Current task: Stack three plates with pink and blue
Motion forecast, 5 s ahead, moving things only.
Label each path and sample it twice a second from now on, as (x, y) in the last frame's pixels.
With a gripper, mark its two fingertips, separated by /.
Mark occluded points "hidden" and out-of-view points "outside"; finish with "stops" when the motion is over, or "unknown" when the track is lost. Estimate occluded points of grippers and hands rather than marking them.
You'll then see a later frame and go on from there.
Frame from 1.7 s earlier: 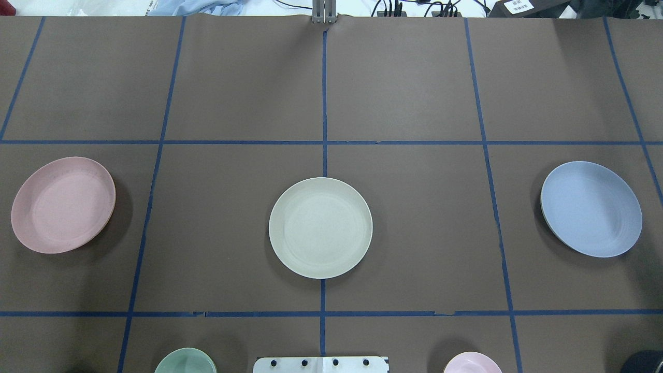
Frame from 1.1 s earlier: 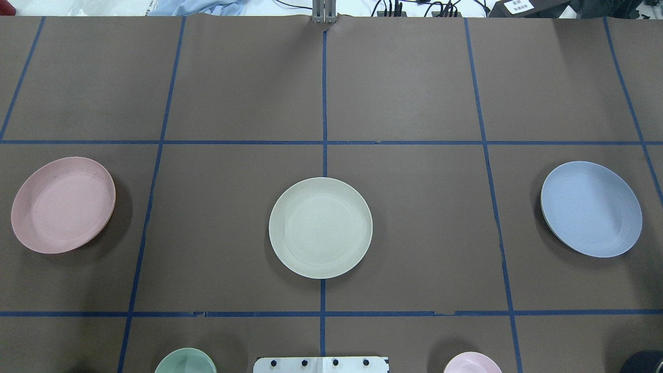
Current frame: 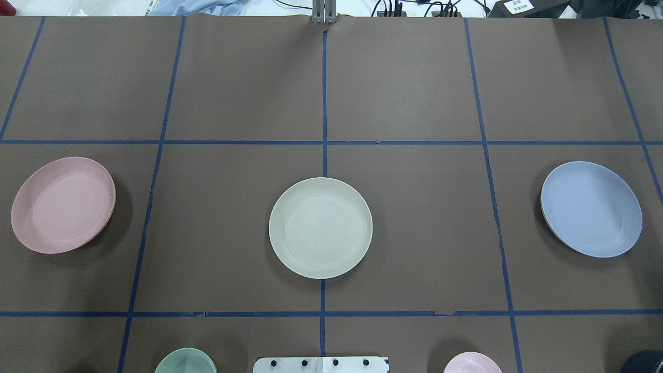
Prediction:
pink plate: (63, 205) (63, 205) (63, 205) (63, 205) (63, 205) (63, 205) (63, 205) (88, 198) (132, 193) (216, 203) (294, 228)
robot's left gripper: outside outside outside outside outside/(10, 209) (8, 206)/(34, 213) (18, 211)/(39, 216) (39, 206)/(42, 206) (81, 192)/(82, 192) (188, 209)/(190, 208) (261, 241)/(263, 241)

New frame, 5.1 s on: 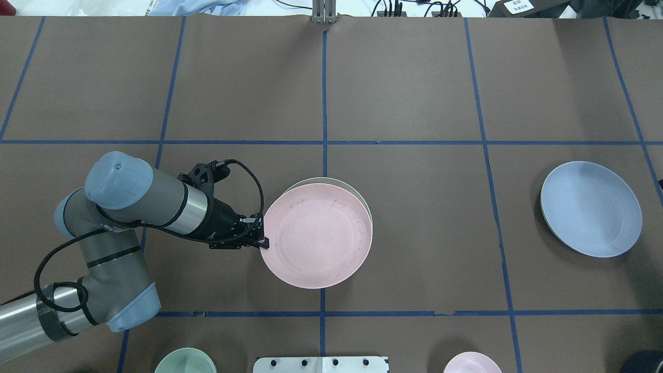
blue plate: (592, 208) (592, 208) (592, 208) (592, 208) (592, 208) (592, 208) (592, 208) (592, 208) (592, 208) (581, 198) (565, 185)
robot's left gripper: (266, 244)/(268, 243) (274, 235)/(276, 234) (274, 230)/(276, 229) (267, 230)/(287, 224) (256, 220)/(289, 210) (254, 216)/(288, 206) stops
robot's right gripper: outside outside (662, 191)/outside (661, 192)/outside (655, 198)/outside (646, 200)/outside (626, 195)/(657, 192) (620, 199)/(647, 197) (621, 203)/(640, 201) (625, 200)/(628, 199) (618, 191)/(620, 192)

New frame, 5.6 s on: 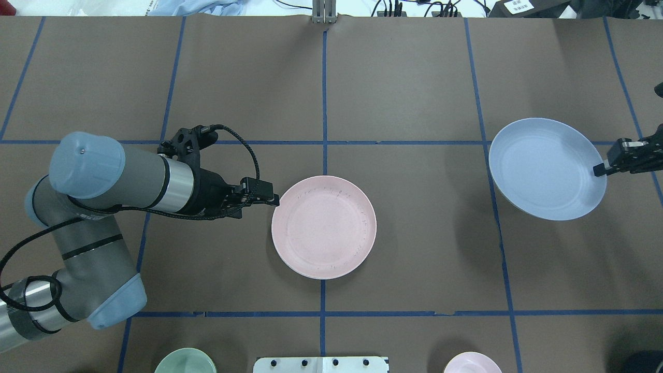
blue plate: (548, 169) (454, 170) (365, 197) (329, 216) (320, 224) stops
robot's left gripper: (242, 212)/(276, 201) (225, 204)/(258, 195) (183, 176)/(215, 170) (159, 160)/(190, 155) (157, 160)/(189, 155) (156, 160)/(188, 155) (150, 162)/(182, 158) (95, 154)/(126, 160) (3, 138)/(33, 152) outside outside
robot's right gripper: (596, 177)/(597, 177) (501, 183)/(502, 184) (416, 215)/(418, 216) (378, 238)/(380, 239) (368, 246)/(369, 247) (367, 244)/(374, 248) (380, 219)/(412, 239) (470, 194)/(506, 209) (612, 175)/(651, 179) outside outside

